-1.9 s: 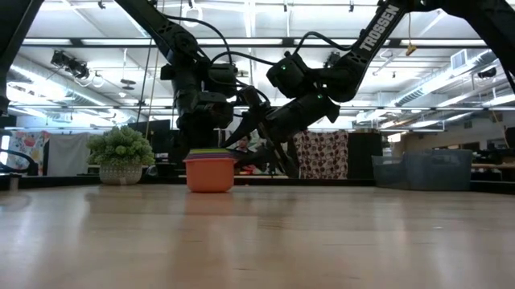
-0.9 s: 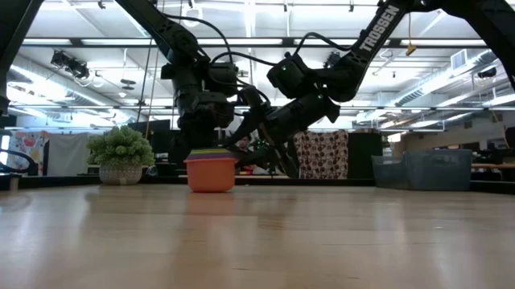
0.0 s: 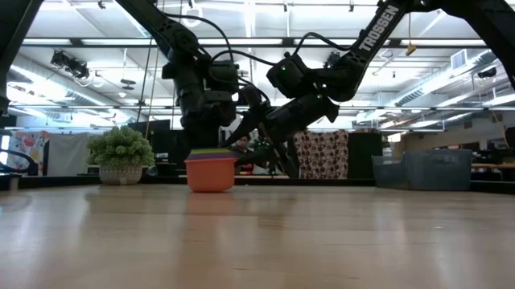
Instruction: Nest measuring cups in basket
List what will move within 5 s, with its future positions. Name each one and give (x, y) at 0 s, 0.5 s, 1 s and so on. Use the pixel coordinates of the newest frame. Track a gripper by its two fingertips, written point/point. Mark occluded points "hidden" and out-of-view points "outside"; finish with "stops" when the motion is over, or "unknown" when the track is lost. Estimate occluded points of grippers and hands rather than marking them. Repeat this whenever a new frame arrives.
robot's left gripper: (209, 166)/(215, 159) (206, 163)/(213, 155) (205, 164)/(212, 157) (212, 163)/(218, 156) (215, 166)/(221, 160) (213, 162)/(218, 155) (211, 159)/(215, 151) (210, 161)/(212, 155) (211, 161)/(214, 155) (219, 150)/(223, 144) (212, 140)/(216, 136)

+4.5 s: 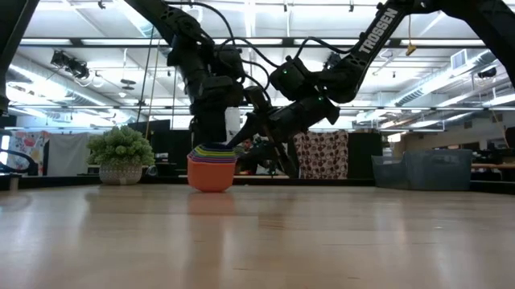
stack of colorful measuring cups: (212, 168) (214, 167) (218, 167) (221, 167) (223, 166) (225, 166) (226, 165) (227, 163) (228, 161) (228, 152) (248, 151)
robot's left gripper: (219, 150)/(223, 144) (212, 140)/(216, 136) (207, 119)/(212, 114) (212, 57)/(217, 50) (198, 40)/(204, 33) (197, 41)/(202, 34) (195, 42)/(200, 35) stops
robot's right gripper: (229, 150)/(237, 163) (230, 150)/(237, 163) (235, 148)/(242, 162) (235, 148)/(242, 162) (237, 147)/(243, 160) (239, 148)/(245, 159) (240, 147)/(245, 159) (243, 144)/(247, 156) (244, 142)/(247, 154) (241, 131)/(245, 142) (257, 128)/(261, 139)

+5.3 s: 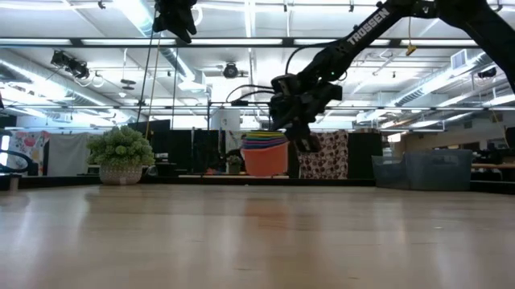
stack of colorful measuring cups: (266, 153) (282, 152) (305, 142) (328, 131) (351, 121) (355, 123) (359, 124) (358, 124) (355, 123) (352, 121) (347, 119)
robot's left gripper: (191, 43)/(196, 36) (191, 43)/(196, 36) (191, 43)/(196, 36) (191, 43)/(196, 36) (195, 42)/(200, 35) (199, 40)/(203, 33) (202, 42)/(206, 36) (200, 59)/(204, 55) (212, 58)/(216, 54) (230, 80)/(234, 76) (262, 110)/(267, 104)
robot's right gripper: (271, 130)/(276, 140) (287, 129)/(291, 139) (295, 117)/(299, 127) (331, 108)/(336, 116) (350, 99)/(355, 106) (354, 101)/(360, 108) (358, 103)/(364, 109) (355, 105)/(363, 110) (353, 103)/(360, 109) (351, 101)/(358, 107) (346, 97)/(353, 103)

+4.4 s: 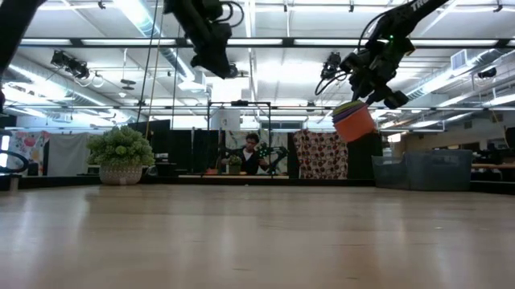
stack of colorful measuring cups: (352, 121) (348, 119) (344, 117) (342, 117) (343, 118) (357, 107) (374, 96) (380, 96) (382, 116) (390, 128) (398, 138)
robot's left gripper: (224, 77)/(229, 73) (258, 102)/(263, 96) (271, 141)/(276, 136) (278, 140)/(283, 134) (286, 143)/(291, 138) (286, 144)/(291, 138) (286, 144)/(291, 138) (286, 144)/(291, 138) (280, 146)/(285, 141) (273, 147)/(278, 142) (272, 147)/(277, 141)
robot's right gripper: (351, 101)/(359, 107) (347, 98)/(354, 104) (343, 97)/(351, 103) (342, 98)/(349, 104) (342, 99)/(349, 105) (354, 89)/(362, 95) (369, 73)/(378, 79) (378, 74)/(387, 80) (381, 94)/(389, 101) (392, 107)/(400, 113) (403, 117)/(412, 122)

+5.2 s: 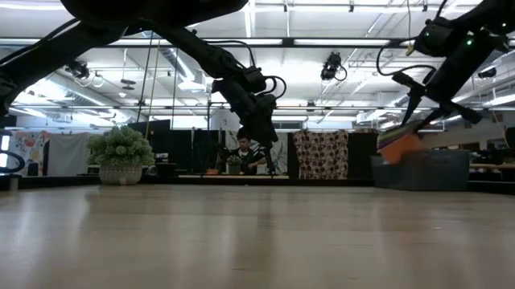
stack of colorful measuring cups: (400, 143) (401, 153) (398, 162) stops
translucent gray plastic basket: (421, 170) (418, 170) (410, 169) stops
robot's left gripper: (272, 147)/(277, 141) (272, 147)/(277, 141) (272, 147)/(277, 141) (272, 147)/(277, 141) (272, 147)/(277, 142) (272, 147)/(277, 141) (272, 147)/(277, 142) (272, 147)/(277, 141) (293, 133)/(297, 125) (321, 114)/(326, 103) (335, 119)/(339, 107)
robot's right gripper: (402, 125)/(411, 131) (404, 134)/(413, 139) (402, 145)/(411, 151) (401, 150)/(410, 157) (399, 149)/(410, 158) (393, 146)/(405, 157) (393, 140)/(404, 151) (403, 135)/(415, 146) (409, 113)/(421, 123) (399, 106)/(409, 117) (402, 115)/(413, 126)

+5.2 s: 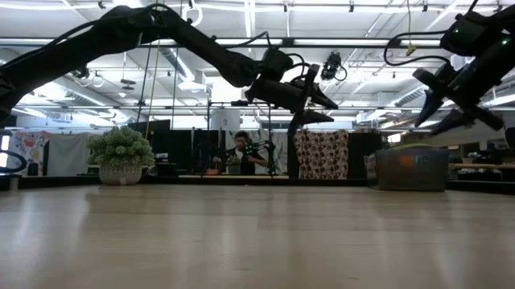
translucent gray plastic basket: (407, 169) (408, 169) (409, 169) (407, 169) (406, 169) (407, 169) (411, 169) (418, 169) stops
robot's left gripper: (335, 119)/(340, 107) (333, 120)/(338, 108) (333, 120)/(338, 108) (333, 120)/(338, 109) (330, 125)/(336, 114) (330, 125)/(336, 114) (331, 125)/(336, 114) (331, 124)/(336, 112) (336, 115)/(341, 103) (334, 100)/(340, 90) (337, 103)/(343, 93)
robot's right gripper: (413, 126)/(426, 134) (420, 149)/(434, 155) (410, 157)/(424, 161) (401, 153)/(413, 159) (401, 152)/(412, 160) (405, 148)/(415, 154) (414, 152)/(424, 159) (419, 148)/(428, 158) (410, 117)/(419, 121) (414, 114)/(425, 117) (404, 116)/(411, 119)

